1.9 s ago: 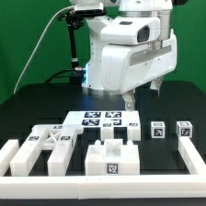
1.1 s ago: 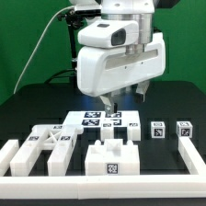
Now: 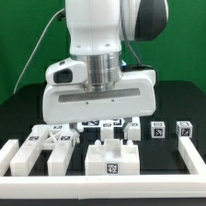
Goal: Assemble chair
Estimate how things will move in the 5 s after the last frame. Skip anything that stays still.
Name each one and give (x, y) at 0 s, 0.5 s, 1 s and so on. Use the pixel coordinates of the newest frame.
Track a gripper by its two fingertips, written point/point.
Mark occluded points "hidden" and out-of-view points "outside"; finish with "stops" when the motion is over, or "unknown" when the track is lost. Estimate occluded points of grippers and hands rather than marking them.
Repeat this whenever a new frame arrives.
white chair seat: (113, 159) (117, 159) (122, 159) (128, 158) (145, 161) (160, 165) (165, 167) stops
gripper: (83, 144)/(117, 141) (80, 158)/(113, 153) (94, 156)/(100, 155) (97, 156)/(98, 156) (109, 158)/(110, 158) (134, 166)/(135, 165) (136, 166)/(137, 166) (125, 166)/(149, 165) (119, 167)/(155, 165) (117, 144)/(152, 141) (122, 128)/(155, 126)

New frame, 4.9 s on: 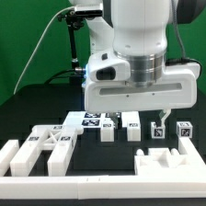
white chair leg: (134, 129) (134, 129) (134, 129) (134, 129) (134, 129) (134, 129) (136, 117) (139, 113) (157, 110) (177, 109) (183, 123)
gripper: (122, 127)/(155, 125) (122, 124)/(153, 124) (120, 125)/(150, 124) (121, 130)/(149, 131) (122, 131)/(148, 132) (129, 131)/(141, 131) (128, 124)/(140, 123) (132, 111)/(146, 110) (164, 95)/(180, 93) (166, 98)/(182, 96) (169, 105)/(187, 103)

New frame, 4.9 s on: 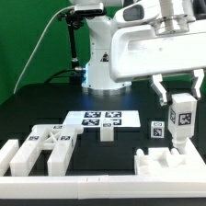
white chair leg: (182, 120) (184, 133) (186, 143) (188, 145) (189, 146) (189, 149) (188, 151) stops
gripper: (171, 103)/(189, 101) (171, 115)/(188, 113) (176, 127)/(192, 125) (179, 129)/(195, 127) (179, 130)/(196, 128) (178, 136)/(194, 134) (178, 138)/(195, 136) (168, 141)/(204, 137) (168, 142)/(204, 137) (170, 146)/outside (167, 149)/(204, 141)

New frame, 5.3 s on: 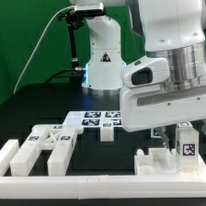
gripper: (173, 147)/(200, 143) (178, 146)/(196, 145) (182, 145)/(193, 149) (175, 143)/outside (170, 144)/outside (171, 147)/outside (178, 144)/(196, 144) (183, 143)/(193, 147) (170, 144)/(204, 146) (167, 148)/outside (176, 151)/(200, 147)

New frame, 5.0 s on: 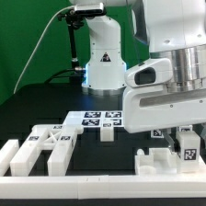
white chair leg: (189, 155) (188, 155) (188, 155) (187, 155) (187, 155) (186, 156) (185, 156) (186, 156) (188, 157) (187, 157) (184, 157)
gripper: (176, 151)/(200, 147) (179, 149)/(196, 150) (183, 146)/(195, 150) (165, 148)/(202, 147) (162, 149)/(199, 143) (174, 148)/(191, 145) (176, 146)/(193, 146) (187, 143)/(198, 148) (180, 142)/(204, 152) (163, 146)/(202, 146) (163, 149)/(201, 143)

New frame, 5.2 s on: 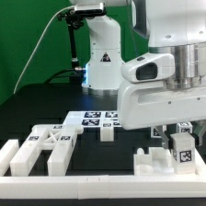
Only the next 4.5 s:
white chair leg: (183, 157) (183, 157) (186, 157) (189, 157) (185, 157) (183, 157) stops
gripper: (171, 148)/(193, 145) (174, 146)/(192, 146) (183, 142)/(196, 147) (186, 142)/(192, 148) (183, 143)/(183, 150) (183, 139)/(184, 155) (170, 116)/(174, 126) (159, 113)/(167, 122) (133, 109)/(150, 115) (127, 112)/(154, 114)

